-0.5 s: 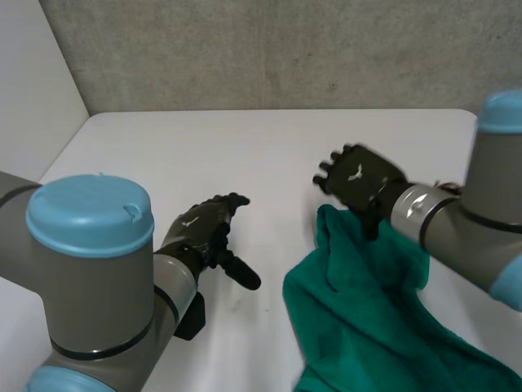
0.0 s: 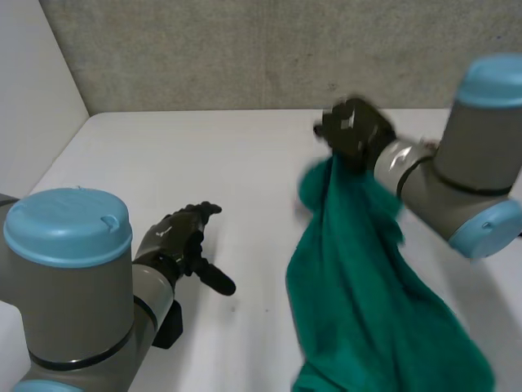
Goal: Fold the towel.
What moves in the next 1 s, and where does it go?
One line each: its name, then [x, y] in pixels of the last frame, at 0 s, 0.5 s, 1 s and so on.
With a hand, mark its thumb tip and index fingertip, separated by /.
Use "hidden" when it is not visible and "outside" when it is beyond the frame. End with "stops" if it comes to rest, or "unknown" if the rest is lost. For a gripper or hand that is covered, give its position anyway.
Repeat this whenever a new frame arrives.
green towel: [375, 300] [325, 212] [284, 123]
left robot hand: [232, 290]/[219, 209] [281, 260]/[261, 200] [178, 87]/[170, 60]
right robot hand: [342, 166]/[326, 147] [333, 20]/[321, 16] [374, 23]/[369, 16]

